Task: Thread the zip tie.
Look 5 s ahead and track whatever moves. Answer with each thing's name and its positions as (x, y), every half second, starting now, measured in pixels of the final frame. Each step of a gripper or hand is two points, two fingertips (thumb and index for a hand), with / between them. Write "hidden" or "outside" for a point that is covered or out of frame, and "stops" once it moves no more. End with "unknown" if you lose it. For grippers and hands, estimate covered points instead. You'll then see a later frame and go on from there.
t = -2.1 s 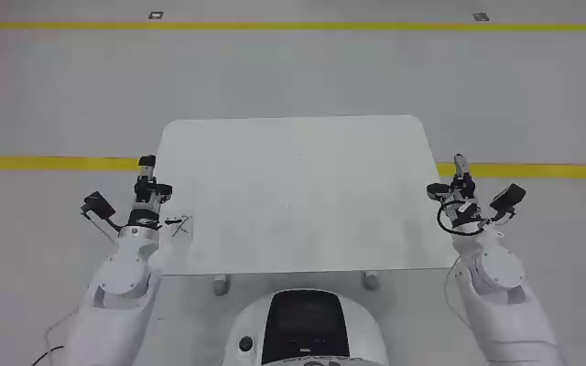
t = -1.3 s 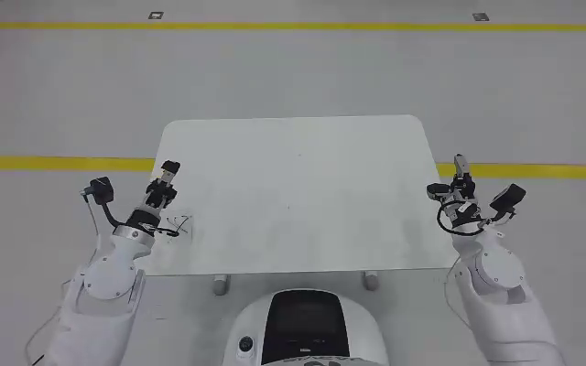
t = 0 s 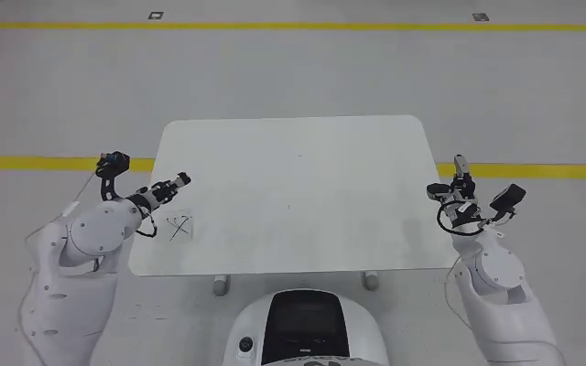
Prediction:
robot's left gripper: (149, 198)/(189, 177) (154, 199)/(197, 182) (155, 208)/(200, 192) (127, 220)/(177, 204) (128, 225)/(181, 211) (145, 232)/(191, 214) (149, 233)/(194, 215) (148, 227)/(194, 209) (159, 225)/(186, 214) (165, 224)/(183, 215) (169, 223)/(182, 217)

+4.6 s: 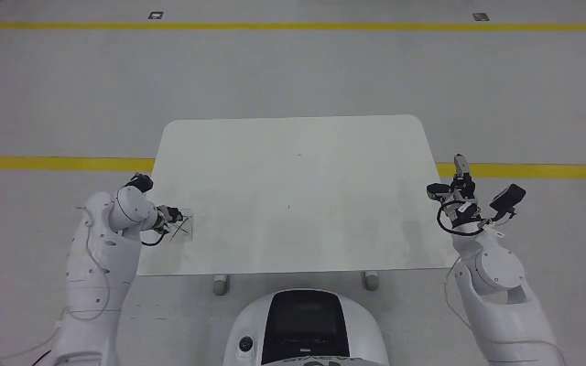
robot's left gripper: (165, 224)/(182, 216) (171, 223)/(181, 218) (172, 224)/(182, 220) (176, 222)/(180, 220) (173, 222)/(181, 218) (177, 221)/(177, 221) (173, 222)/(174, 222) (173, 223)/(178, 221) (174, 223)/(178, 220) (177, 223)/(178, 222) (171, 221)/(172, 221)

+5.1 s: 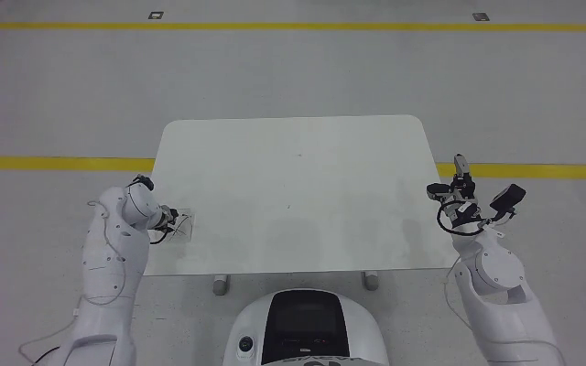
robot's left gripper: (171, 222)/(171, 221) (169, 219)/(170, 219) (169, 213)/(169, 213) (169, 213)/(169, 212) (163, 216)/(177, 210) (169, 214)/(175, 212) (171, 215)/(175, 212) (172, 215)/(176, 213) (170, 213)/(171, 213) stops

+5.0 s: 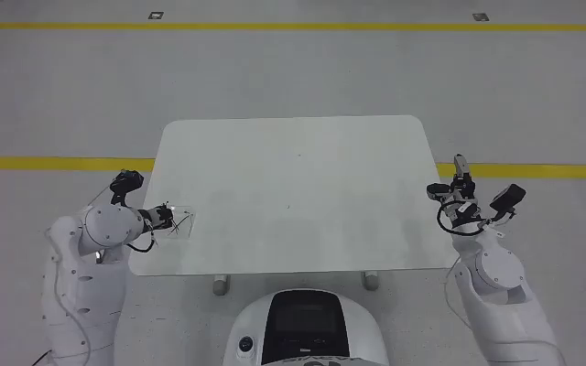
black zip tie: (172, 218) (201, 226) (201, 225) (201, 223) (198, 210) (195, 201) (196, 201) (195, 202) (197, 206) (202, 206) (203, 205)
robot's left gripper: (170, 214)/(171, 214) (204, 221)/(204, 221) (204, 221)/(204, 221) (204, 221)/(204, 221) (203, 204)/(203, 204) (197, 196)/(198, 196) (201, 191)/(202, 191) (199, 195)/(199, 195) (200, 198)/(201, 198) (203, 202)/(203, 202) (205, 198)/(206, 198)
robot's right gripper: (460, 153)/(433, 185) (460, 153)/(433, 185) (460, 153)/(433, 185) (460, 153)/(433, 185) (397, 144)/(397, 177) (341, 155)/(357, 184) (311, 174)/(333, 202) (281, 186)/(309, 212) (275, 194)/(307, 214) (266, 206)/(301, 218) (256, 203)/(287, 221)

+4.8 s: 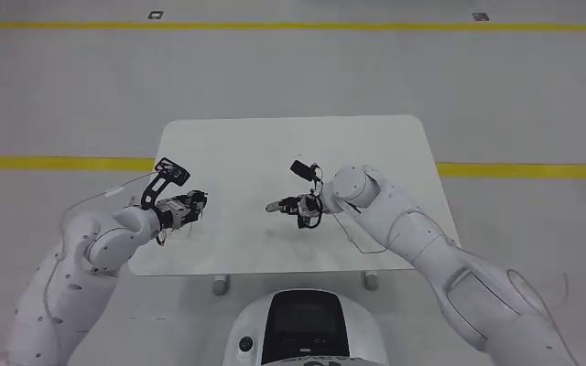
black zip tie: (203, 205) (203, 205) (203, 205) (205, 210) (214, 206) (216, 200) (217, 193) (218, 188) (217, 185) stops
robot's left gripper: (205, 200)/(205, 200) (204, 199)/(204, 199) (207, 196)/(208, 196) (208, 200)/(208, 200) (216, 200)/(216, 200) (216, 196)/(217, 197) (216, 185)/(216, 185) (220, 181)/(220, 181) stops
robot's right gripper: (264, 207)/(299, 221) (246, 195)/(270, 223) (243, 191)/(264, 227) (238, 176)/(259, 220) (235, 182)/(258, 213) (240, 176)/(264, 207) (233, 187)/(251, 203) (229, 193)/(246, 204) (226, 185)/(239, 199) (229, 180)/(235, 199) (224, 180)/(228, 190)

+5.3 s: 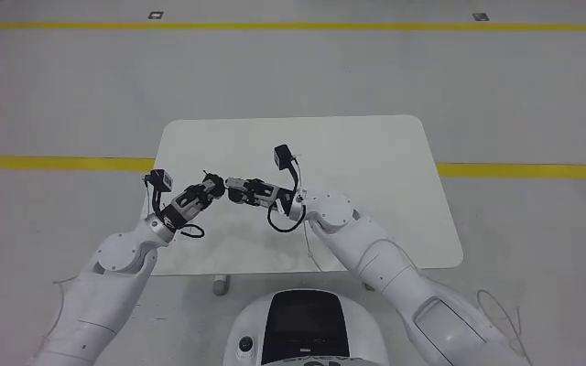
black zip tie: (219, 183) (219, 183) (219, 183) (222, 181) (228, 183) (239, 183) (242, 181) (250, 178) (250, 178) (252, 173) (251, 167)
robot's left gripper: (222, 178)/(221, 178) (222, 178)/(222, 178) (222, 179)/(222, 179) (219, 183)/(215, 172) (213, 191)/(202, 167) (203, 190)/(192, 169) (208, 192)/(202, 172) (209, 192)/(196, 168) (212, 196)/(202, 171) (215, 197)/(195, 162) (215, 200)/(196, 160)
robot's right gripper: (226, 180)/(229, 188) (226, 186)/(227, 188) (226, 187)/(226, 187) (232, 184)/(232, 184) (234, 184)/(234, 185) (248, 186)/(248, 186) (246, 185)/(247, 185) (257, 183)/(257, 182) (255, 183)/(255, 183) (262, 177)/(262, 177) (256, 172)/(257, 172)

